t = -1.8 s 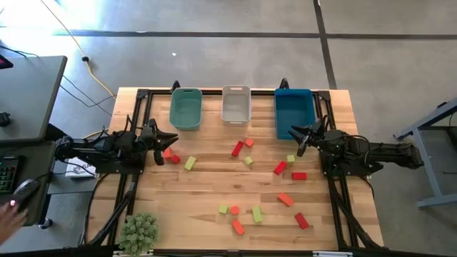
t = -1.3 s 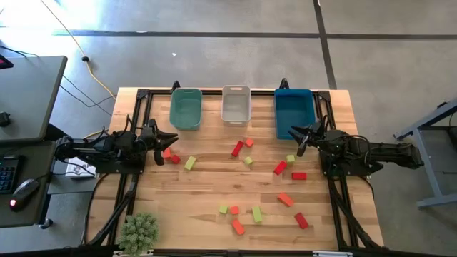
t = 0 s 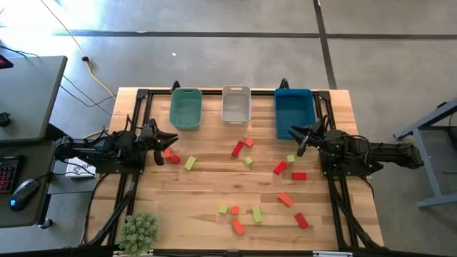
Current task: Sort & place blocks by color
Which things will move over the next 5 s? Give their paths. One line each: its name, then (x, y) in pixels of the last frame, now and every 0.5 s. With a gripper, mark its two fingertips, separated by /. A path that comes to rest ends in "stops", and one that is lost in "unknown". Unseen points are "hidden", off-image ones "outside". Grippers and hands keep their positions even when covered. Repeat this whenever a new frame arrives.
robot's left gripper: (179, 136)/(179, 139) (179, 136)/(179, 139) (177, 132)/(177, 134) (176, 129)/(176, 132) (168, 117)/(169, 121) (173, 119)/(176, 124) (185, 132)/(189, 136) (190, 145)/(194, 149) (190, 151)/(195, 155) (189, 155)/(194, 160) (187, 158)/(194, 163)

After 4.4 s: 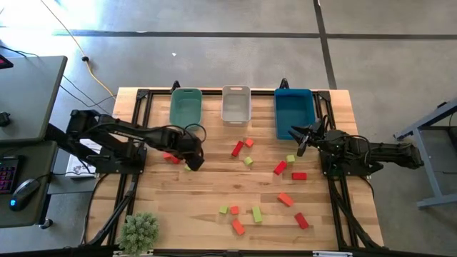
long green block: (190, 163) (190, 163) (190, 163) (191, 163) hidden hidden hidden hidden hidden (191, 121) (191, 121)
robot's left gripper: (189, 155)/(194, 159) (188, 157)/(194, 162) (188, 159)/(195, 164) (190, 161)/(193, 164) (199, 151)/(203, 152) (201, 117)/(204, 118) (190, 102)/(194, 103) (186, 111)/(190, 113) (186, 114)/(191, 116) (188, 115)/(195, 117) (194, 107)/(201, 108)

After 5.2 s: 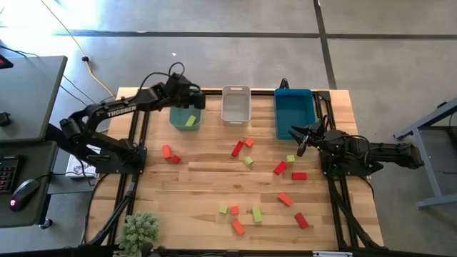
robot's left gripper: (198, 99)/(205, 100) (205, 89)/(211, 91) (201, 97)/(207, 100) (201, 97)/(206, 102) (201, 97)/(206, 102) (203, 103)/(209, 106) (208, 114)/(213, 118) (210, 122)/(215, 126) stops
robot's right gripper: (288, 131)/(291, 127) (290, 124)/(292, 120) (297, 116)/(299, 112) (288, 120)/(291, 116) (277, 127)/(279, 123) (272, 135)/(275, 129) (277, 152)/(276, 142) (283, 170)/(278, 161) (284, 172)/(279, 164) stops

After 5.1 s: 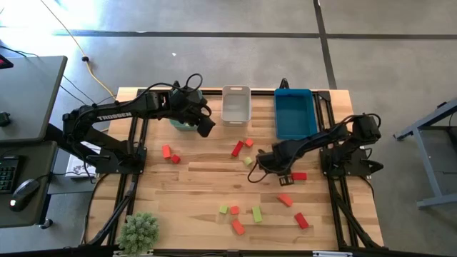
robot's left gripper: (210, 119)/(215, 124) (210, 110)/(215, 117) (208, 104)/(213, 110) (206, 98)/(211, 104) (204, 96)/(209, 101) (203, 98)/(208, 103) (198, 104)/(204, 108) (191, 109)/(197, 114) (180, 118)/(187, 121) (168, 126)/(176, 129) (168, 133)/(177, 134)
robot's right gripper: (281, 170)/(280, 165) (266, 145)/(267, 140) (275, 112)/(277, 107) (289, 106)/(291, 102) (289, 112)/(293, 109) (289, 118)/(292, 115) (288, 119)/(293, 114) (284, 112)/(291, 108) (277, 111)/(284, 107) (276, 113)/(282, 108) (279, 115)/(285, 110)

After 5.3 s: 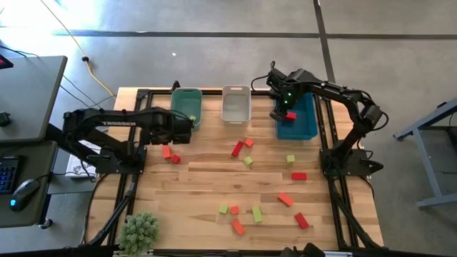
long orange block: (166, 152) (166, 152) (166, 152) (166, 152) (167, 153) (171, 151) (179, 145) (194, 141) (203, 135) (206, 126) (206, 120)
robot's left gripper: (163, 142)/(172, 142) (160, 149)/(169, 148) (161, 155)/(169, 154) (161, 157)/(170, 156) (163, 157)/(170, 156) (168, 156)/(172, 157) (175, 150)/(179, 152) (195, 146)/(198, 148) (205, 139)/(206, 142) (209, 131)/(209, 134) (209, 125)/(209, 128)
robot's right gripper: (280, 116)/(285, 110) (279, 115)/(284, 109) (279, 115)/(284, 109) (277, 114)/(283, 108) (277, 114)/(283, 108) (272, 119)/(277, 114) (256, 124)/(261, 120) (234, 126)/(237, 121) (220, 116)/(221, 111) (217, 114)/(217, 108) (213, 115)/(213, 109)

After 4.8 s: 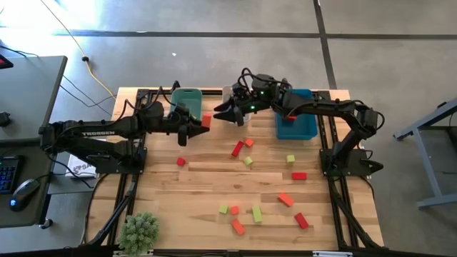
long orange block: (206, 121) (206, 117) (215, 116) (219, 117) (221, 114) (228, 101) (233, 95) (236, 99) (239, 102) (238, 106) (234, 111)
robot's left gripper: (209, 125)/(209, 128) (210, 122)/(210, 125) (219, 121)/(219, 123) (222, 122)/(222, 125) (221, 120)/(222, 124) (217, 104)/(219, 109) (211, 92)/(215, 96) (206, 85)/(211, 89) (203, 81)/(208, 84) stops
robot's right gripper: (214, 116)/(214, 111) (213, 115)/(213, 108) (213, 115)/(213, 108) (214, 117)/(214, 114) (214, 117)/(214, 114) (222, 100)/(224, 97) (227, 97)/(229, 94) (230, 104)/(232, 101) (235, 109)/(237, 106) (235, 109)/(238, 105) (237, 102)/(240, 97)

